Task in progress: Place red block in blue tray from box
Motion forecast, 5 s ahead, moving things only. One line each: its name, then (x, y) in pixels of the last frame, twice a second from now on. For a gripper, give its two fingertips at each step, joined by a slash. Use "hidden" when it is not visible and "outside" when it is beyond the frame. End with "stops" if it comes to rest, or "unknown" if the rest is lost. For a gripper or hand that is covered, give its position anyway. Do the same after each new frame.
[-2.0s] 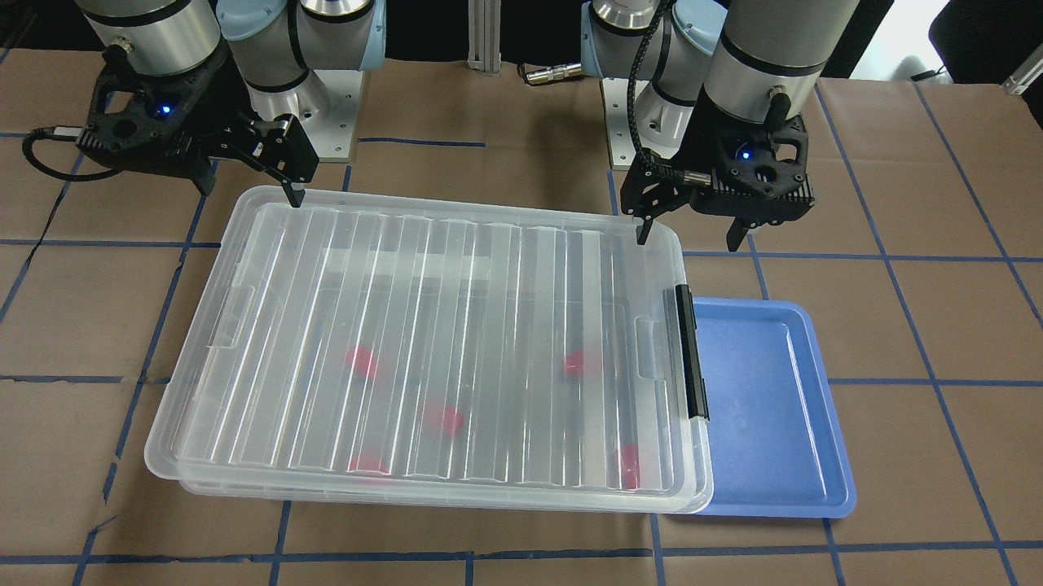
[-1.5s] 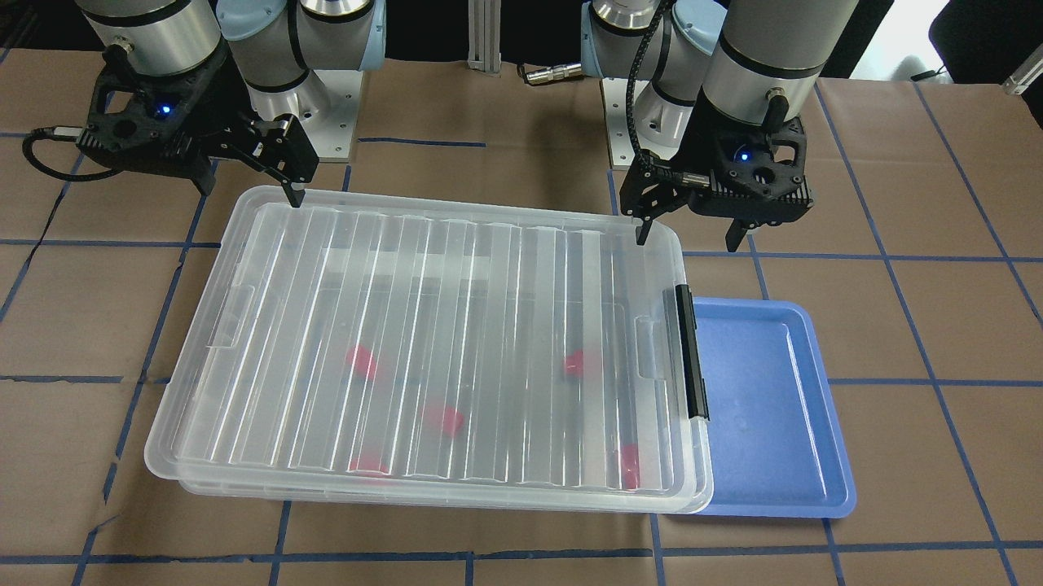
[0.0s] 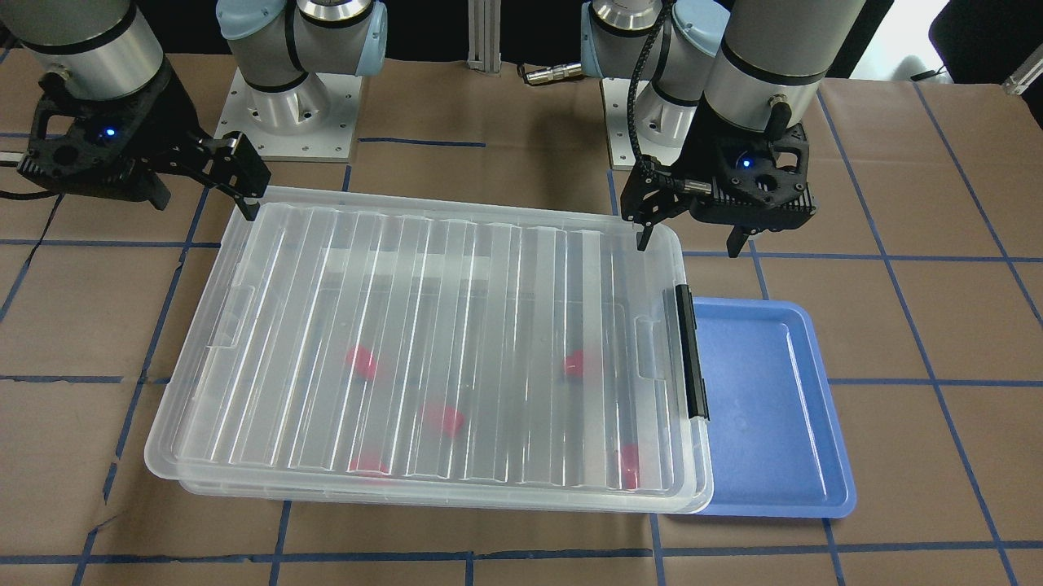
clear plastic box lid: (435, 345) (435, 345) (435, 345) (435, 345) (435, 345) (430, 345) (416, 345) (387, 344) (358, 344) (331, 343) (308, 342)
robot's right gripper: (251, 213)/(170, 203) (222, 245)/(150, 231) (233, 264)/(166, 250) (236, 269)/(168, 258) (225, 275)/(157, 267) (229, 277)/(164, 268) (215, 279)/(148, 272) (184, 277)/(116, 271) (158, 281)/(89, 274) (122, 278)/(54, 271) (86, 272)/(17, 262)

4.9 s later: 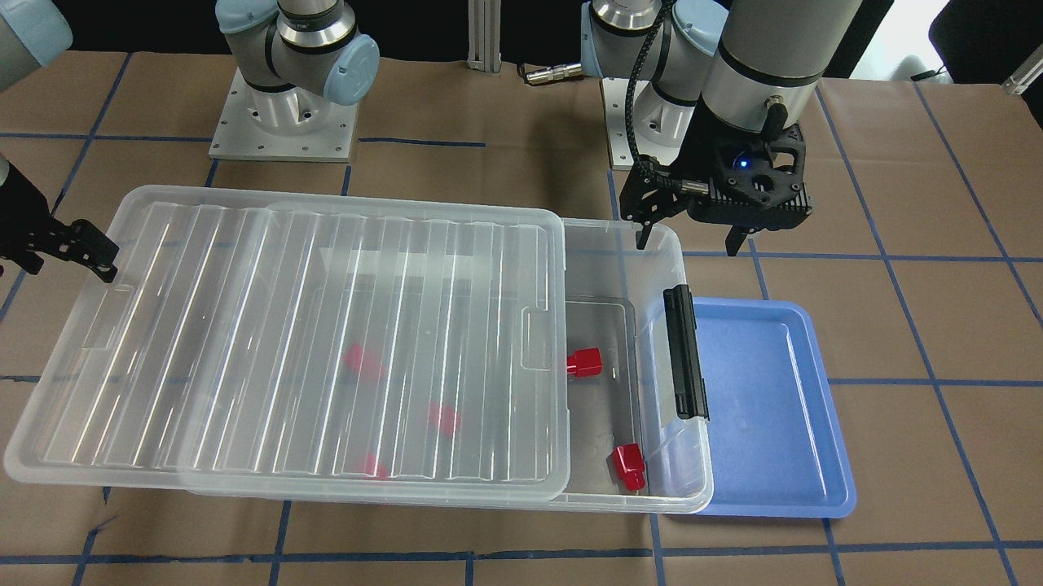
clear plastic box lid: (310, 342) (296, 340) (282, 338) (272, 337) stops
red block: (580, 363) (580, 363) (580, 363) (580, 363) (580, 363) (580, 363) (580, 363) (580, 363) (581, 368) (586, 370) (608, 346)
robot's left gripper: (723, 251)/(641, 243) (720, 262)/(640, 244) (715, 273)/(639, 244) (698, 287)/(636, 241) (667, 310)/(638, 249) (636, 328)/(627, 269) (606, 365)/(604, 310) (588, 392)/(587, 341) (586, 389)/(586, 348) (592, 379)/(591, 359) (608, 353)/(605, 331)
robot's right gripper: (89, 273)/(21, 263) (67, 268)/outside (31, 256)/outside (78, 222)/outside (243, 189)/(157, 170) (295, 192)/(212, 175) (299, 203)/(217, 186) stops

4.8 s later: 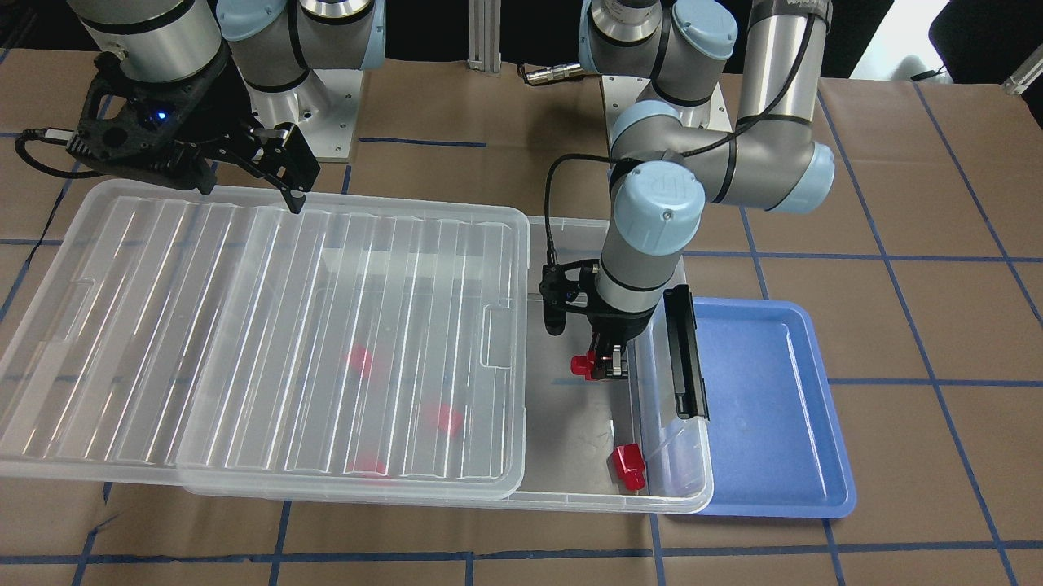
red block: (590, 366) (630, 322) (729, 331) (763, 356) (756, 382) (750, 388) (743, 394) stops
robot's left gripper: (600, 370)/(598, 349) (642, 331)/(637, 308) (751, 340)/(744, 316) (781, 365)/(777, 342) (762, 395)/(757, 374) (749, 405)/(744, 377) (768, 397)/(754, 341) (781, 332)/(753, 268) (743, 294)/(687, 238) (751, 269)/(671, 237) (755, 256)/(672, 244)
robot's right gripper: (296, 205)/(214, 188) (296, 204)/(214, 188) (297, 204)/(215, 188) (296, 205)/(214, 188) (295, 204)/(214, 187) (277, 209)/(195, 193) (131, 221)/(47, 206) (12, 238)/outside (2, 263)/outside (26, 273)/outside (52, 275)/outside

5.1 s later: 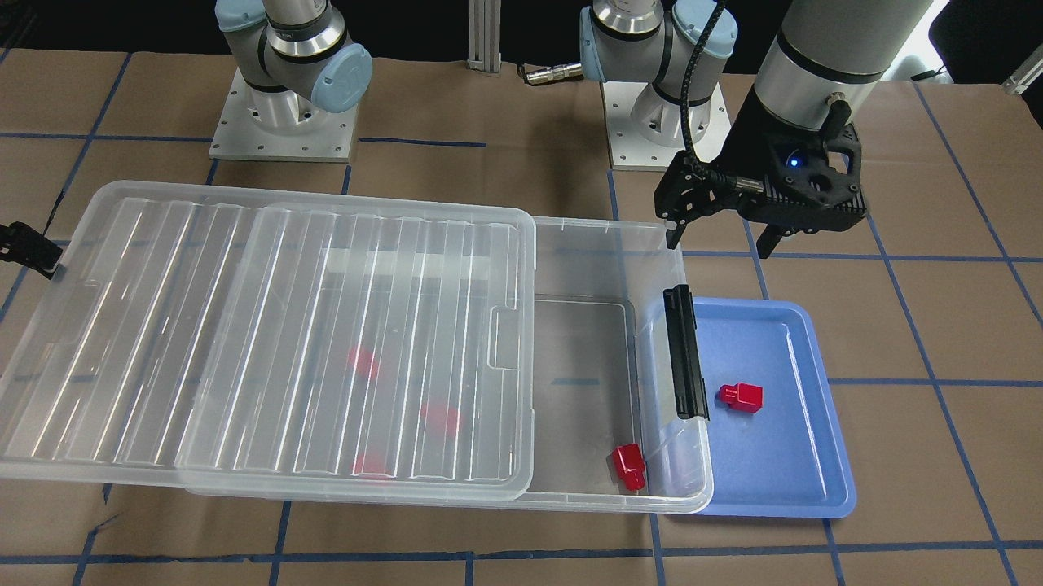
clear plastic box lid: (280, 339) (303, 342) (331, 344) (361, 345) (392, 344) (412, 344) (423, 345) stops
robot's right gripper: (58, 276)/outside (81, 282)/(17, 274) (107, 286)/(41, 282) (134, 289)/(69, 288) (172, 279)/(107, 277) (192, 276)/(127, 275) (198, 277)/(132, 277) (178, 276)/(100, 277) (227, 231)/(141, 227) (305, 205)/(217, 198) (290, 206)/(203, 194)

